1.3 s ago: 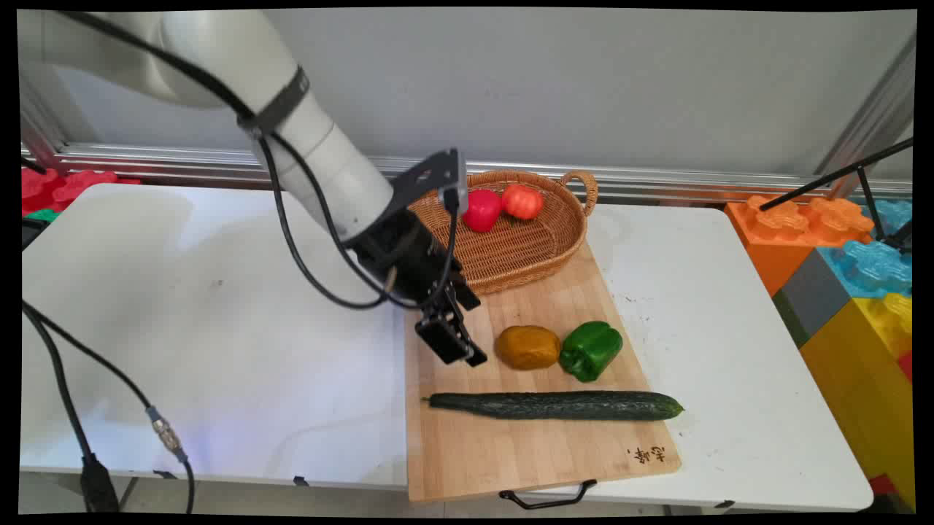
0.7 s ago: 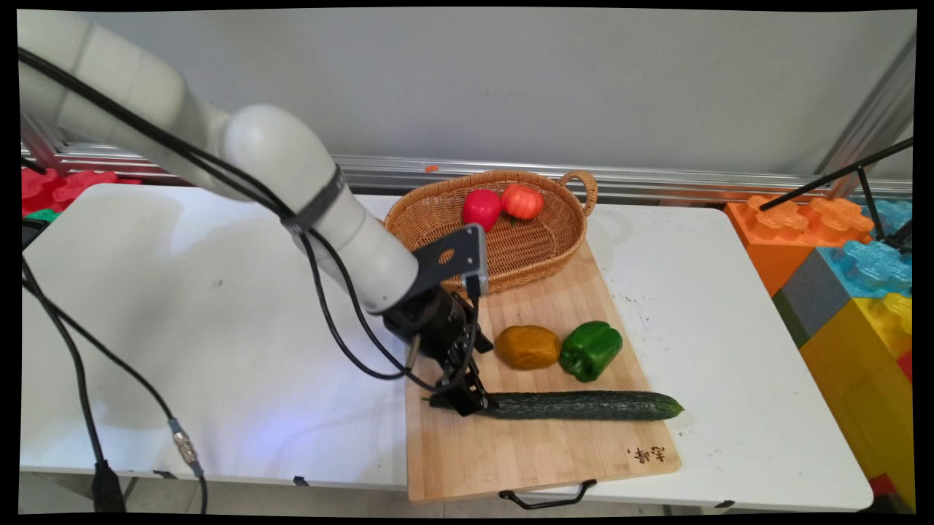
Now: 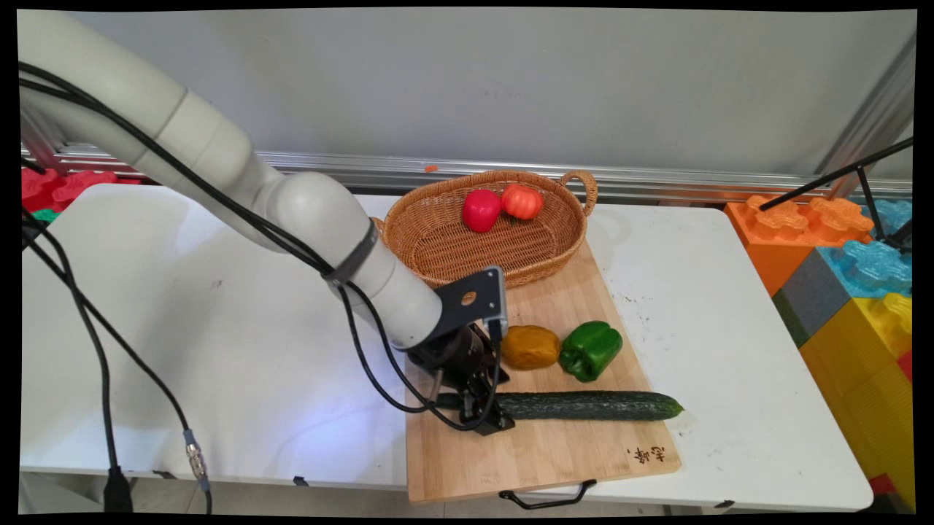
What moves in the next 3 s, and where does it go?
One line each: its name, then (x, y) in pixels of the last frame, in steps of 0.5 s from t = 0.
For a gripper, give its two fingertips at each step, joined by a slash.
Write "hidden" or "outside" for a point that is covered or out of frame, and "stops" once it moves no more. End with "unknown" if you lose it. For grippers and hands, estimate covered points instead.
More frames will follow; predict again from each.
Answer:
long green cucumber: (559, 405) (575, 399) (604, 356) (600, 263) (536, 195) (507, 207) (501, 229)
black robot gripper: (506, 426)/(504, 378) (527, 412)/(526, 388) (551, 371)/(550, 348) (550, 281)/(548, 261) (496, 216)/(494, 197) (473, 225)/(470, 207) (480, 241)/(476, 223)

